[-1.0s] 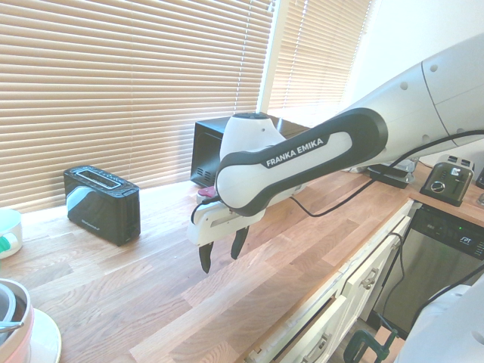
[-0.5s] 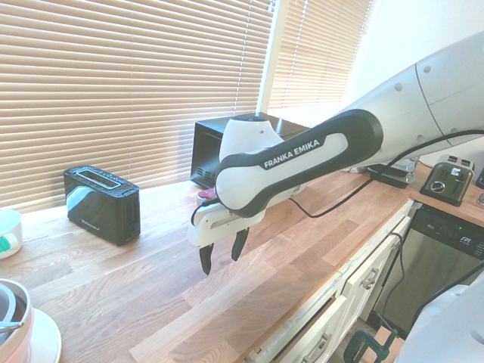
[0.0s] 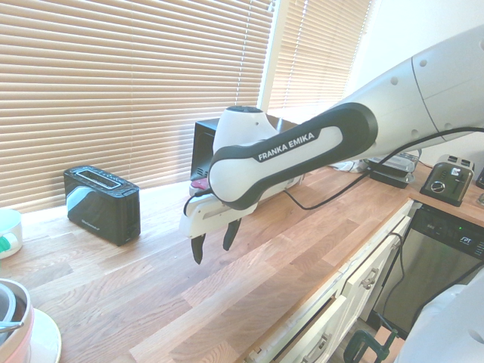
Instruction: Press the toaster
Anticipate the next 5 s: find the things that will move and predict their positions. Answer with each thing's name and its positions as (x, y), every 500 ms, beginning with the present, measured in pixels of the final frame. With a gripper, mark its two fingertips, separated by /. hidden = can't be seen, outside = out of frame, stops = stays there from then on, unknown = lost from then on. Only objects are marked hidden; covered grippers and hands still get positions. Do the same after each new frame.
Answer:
robot gripper: (199, 264)/(226, 250) (175, 234)/(203, 223) (143, 206)/(171, 194) (122, 194)/(150, 183) (123, 192)/(150, 180) (123, 195)/(149, 182) (124, 194)/(146, 183) (129, 191)/(142, 186) (133, 191)/(136, 189) (135, 193)/(138, 191) (133, 195)/(136, 194)

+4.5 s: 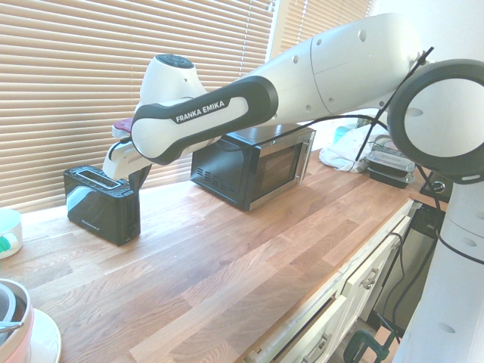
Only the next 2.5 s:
black toaster lever: (133, 203) (133, 203) (133, 203) (133, 206) (133, 215) (133, 220)
robot gripper: (135, 193)/(138, 191) (133, 195)/(136, 194) (132, 197)/(135, 196) (131, 202)/(134, 201) (132, 213)/(135, 211) (132, 219)/(135, 217)

